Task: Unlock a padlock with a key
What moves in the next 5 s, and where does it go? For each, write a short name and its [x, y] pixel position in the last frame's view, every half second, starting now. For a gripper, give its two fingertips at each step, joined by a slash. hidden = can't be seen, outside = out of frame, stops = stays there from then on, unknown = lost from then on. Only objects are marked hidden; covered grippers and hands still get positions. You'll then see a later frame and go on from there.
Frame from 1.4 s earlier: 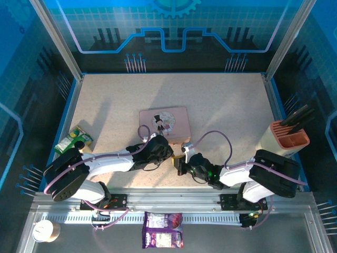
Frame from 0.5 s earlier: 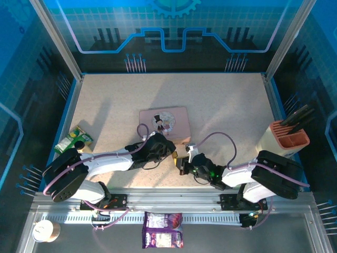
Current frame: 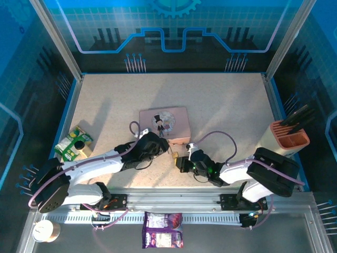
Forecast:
pink tin box: [165, 127] [165, 127] [165, 127] [165, 127] [165, 127] [166, 127] [167, 127] [168, 125] [169, 124] stops
brass padlock: [173, 152] [172, 152] [171, 151] [171, 150] [171, 150] [171, 149] [171, 149] [174, 147] [177, 145] [179, 142] [183, 140]
small metal key: [177, 160] [177, 160] [176, 160] [176, 160] [176, 160] [174, 160] [173, 161] [174, 158] [175, 154] [176, 150] [178, 146]
robot's left gripper: [155, 146]/[164, 141] [137, 138]/[148, 133] [134, 134]/[146, 130] [137, 133]/[149, 130] [138, 134]/[149, 131] [138, 135]/[149, 131] [141, 137]/[152, 132] [146, 139]/[156, 133] [151, 139]/[161, 133] stops
robot's right gripper: [178, 158]/[179, 158] [179, 153]/[184, 154] [173, 148]/[177, 146] [171, 150]/[175, 148] [171, 150]/[174, 149] [170, 149]/[171, 149] [174, 149]/[174, 149] [178, 146]/[178, 146] [180, 142]/[180, 142] [182, 140]/[182, 140] [185, 138]/[185, 138]

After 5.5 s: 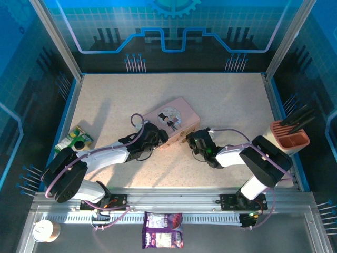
brass padlock: [187, 138] [201, 132] [209, 139] [206, 155] [203, 160] stops
small metal key: [181, 143] [198, 141] [210, 150] [209, 163] [206, 167] stops
robot's left gripper: [153, 139]/[163, 134] [153, 136]/[163, 131] [140, 131]/[153, 128] [126, 139]/[139, 136] [124, 139]/[138, 136] [123, 139]/[137, 136] [108, 130]/[127, 125] [104, 124]/[124, 122] [103, 120]/[122, 119] [105, 116]/[123, 115] [105, 117]/[123, 115]
robot's right gripper: [190, 135]/[191, 135] [206, 129]/[206, 129] [213, 138]/[213, 138] [209, 153]/[209, 153] [203, 157]/[203, 157] [196, 158]/[205, 156] [203, 132]/[217, 130] [216, 124]/[236, 122] [219, 124]/[238, 122] [220, 121]/[238, 120] [221, 118]/[239, 118]

